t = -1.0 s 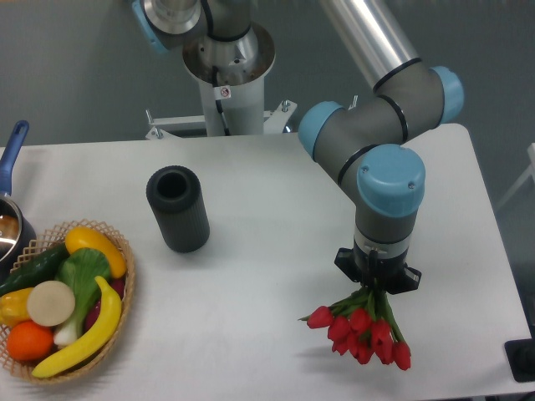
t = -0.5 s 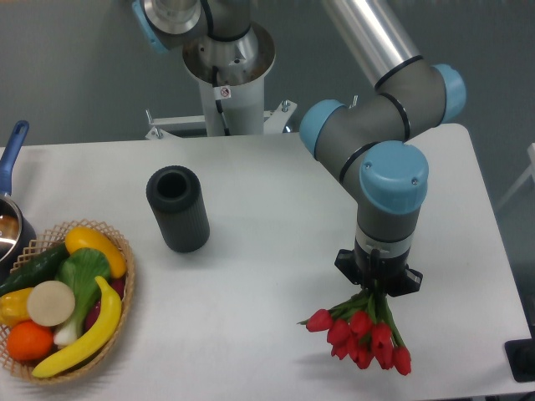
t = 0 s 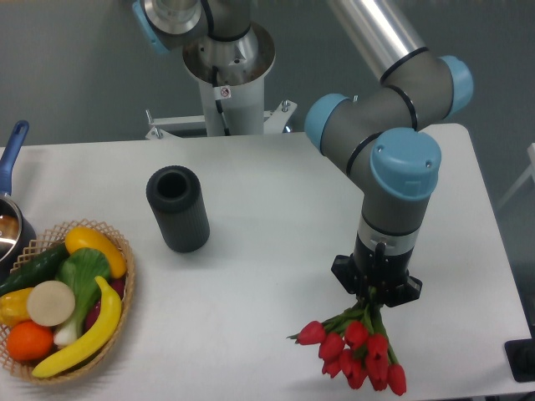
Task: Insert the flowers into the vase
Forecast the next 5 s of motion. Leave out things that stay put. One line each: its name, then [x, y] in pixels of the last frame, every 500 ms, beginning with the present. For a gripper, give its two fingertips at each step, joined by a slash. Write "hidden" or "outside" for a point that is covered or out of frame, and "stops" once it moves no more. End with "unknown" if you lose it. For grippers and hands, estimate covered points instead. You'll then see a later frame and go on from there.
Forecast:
red tulip bouquet: [358, 341] [317, 344] [272, 330] [216, 287] [156, 240] [129, 160] [128, 124] [134, 118] [143, 119] [139, 128] [138, 136]
gripper: [368, 308]/[368, 308] [326, 333]/[326, 333] [293, 302]/[293, 302] [236, 263]/[236, 263] [194, 223]/[194, 223] [151, 158]/[151, 158] [150, 126]/[150, 126] [156, 124]/[156, 124] [163, 125]/[163, 124] [158, 135]/[157, 134] [157, 142]/[155, 140]

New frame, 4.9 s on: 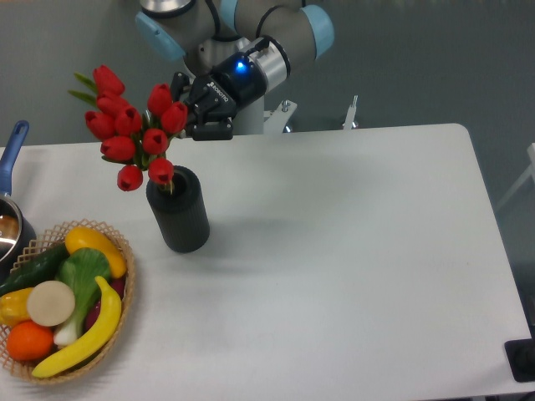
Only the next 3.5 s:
red tulip bouquet: [139, 134] [137, 145] [138, 155] [145, 167] stops
gripper: [156, 139]/[154, 137] [157, 150]/[154, 146] [158, 159]/[152, 152] [171, 177]/[153, 158] [187, 182]/[155, 149] [217, 178]/[181, 148] [281, 176]/[241, 156] [337, 178]/[296, 160]

